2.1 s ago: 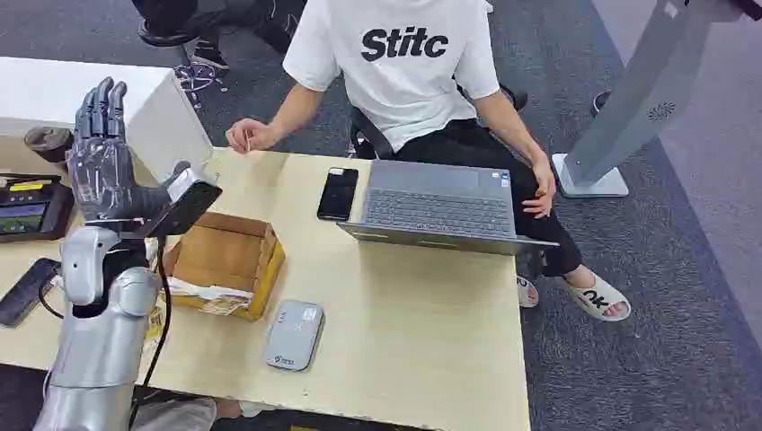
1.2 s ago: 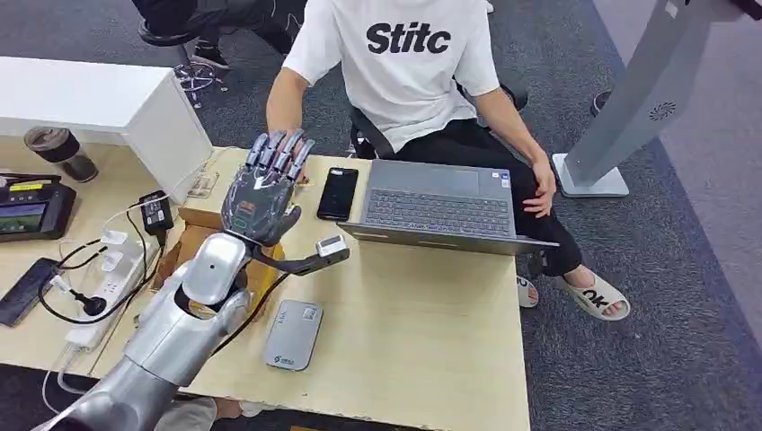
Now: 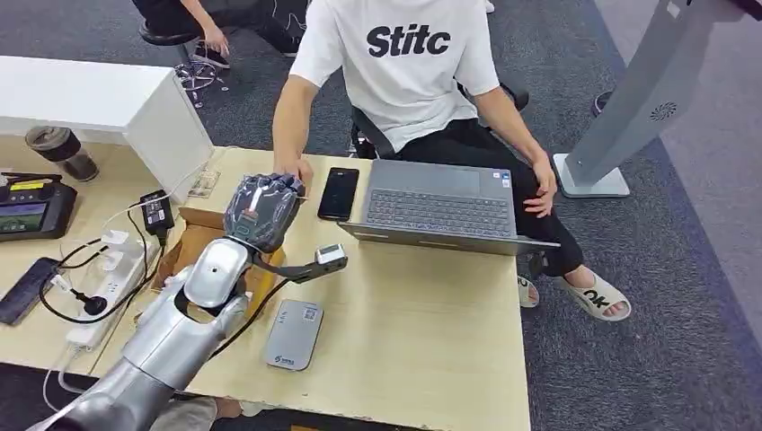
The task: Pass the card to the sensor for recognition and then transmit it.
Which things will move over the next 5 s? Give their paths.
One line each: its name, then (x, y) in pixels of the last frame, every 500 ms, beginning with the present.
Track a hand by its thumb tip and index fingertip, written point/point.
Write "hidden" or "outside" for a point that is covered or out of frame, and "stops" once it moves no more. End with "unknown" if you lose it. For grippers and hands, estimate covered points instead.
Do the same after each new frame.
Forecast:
five-fingered robot hand: (296, 205)/(301, 188) (295, 207)/(300, 192) (306, 230)/(311, 218) (308, 270)/(313, 258) (308, 289)/(314, 279) (302, 306)/(308, 293) (300, 317)/(305, 304) (300, 317)/(305, 304) (298, 314)/(303, 301) (279, 286)/(283, 273) (218, 193)/(220, 177)
human hand on the left: (306, 194)/(289, 198) (296, 183)/(279, 185) (291, 192)/(279, 193) (288, 200)/(280, 205) (288, 204)/(282, 211) (287, 204)/(281, 211) (287, 204)/(281, 211) (286, 204)/(280, 211) (285, 203)/(279, 210) (274, 200)/(266, 201) (226, 187)/(207, 162)
human hand on the right: (537, 194)/(525, 204) (537, 194)/(525, 204) (537, 194)/(525, 204) outside outside outside outside outside outside outside (557, 181)/(561, 193)

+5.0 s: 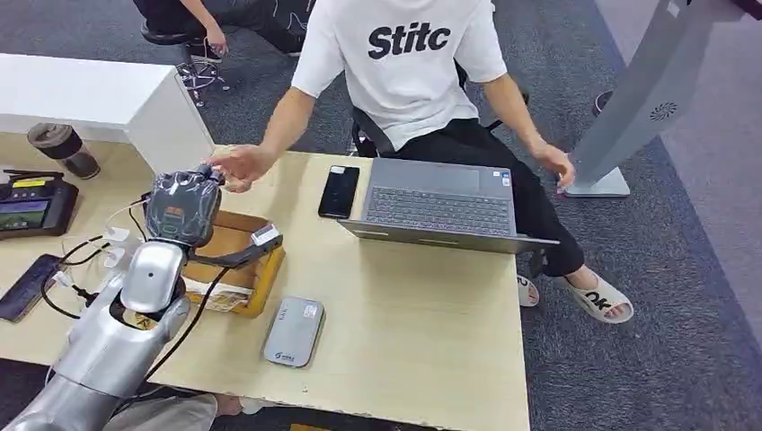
yellow printed card: hidden (193, 167) (244, 162) (242, 177) (216, 175) (210, 178) (213, 177) (227, 183) stops
five-fingered robot hand: (218, 193)/(220, 177) (188, 177)/(189, 161) (172, 184)/(163, 122) (177, 203)/(162, 129) (197, 242)/(175, 170) (203, 296)/(183, 224) (196, 335)/(184, 256) (167, 352)/(167, 271) (157, 347)/(159, 265) (154, 331)/(158, 248) (150, 326)/(155, 247)
human hand on the left: (226, 187)/(207, 162) (202, 174)/(190, 162) (244, 156)/(237, 162) (244, 170)/(236, 168) (222, 172)/(208, 168) (222, 170)/(205, 167) (225, 171)/(208, 169) (255, 199)/(229, 200) (262, 219)/(239, 225) stops
human hand on the right: (557, 181)/(561, 193) (534, 195)/(537, 206) (523, 192)/(521, 200) stops

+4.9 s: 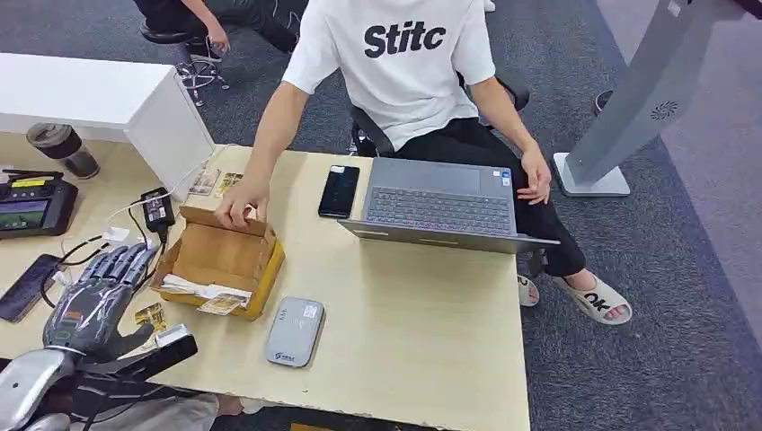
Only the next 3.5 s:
yellow printed card: (220, 306) (220, 306) (220, 306) (220, 306) (217, 307) (212, 309) (203, 310) (190, 310)
five-fingered robot hand: (150, 326)/(155, 246) (150, 325)/(155, 247) (166, 327)/(174, 254) (183, 326)/(193, 257) (192, 324)/(202, 262) (200, 322)/(210, 273) (203, 317)/(213, 283) (199, 306)/(206, 292)
human hand on the left: (261, 220)/(239, 226) (261, 220)/(239, 226) (259, 219)/(236, 223) (251, 216)/(226, 222) (245, 217)/(219, 223) (244, 220)/(216, 222) stops

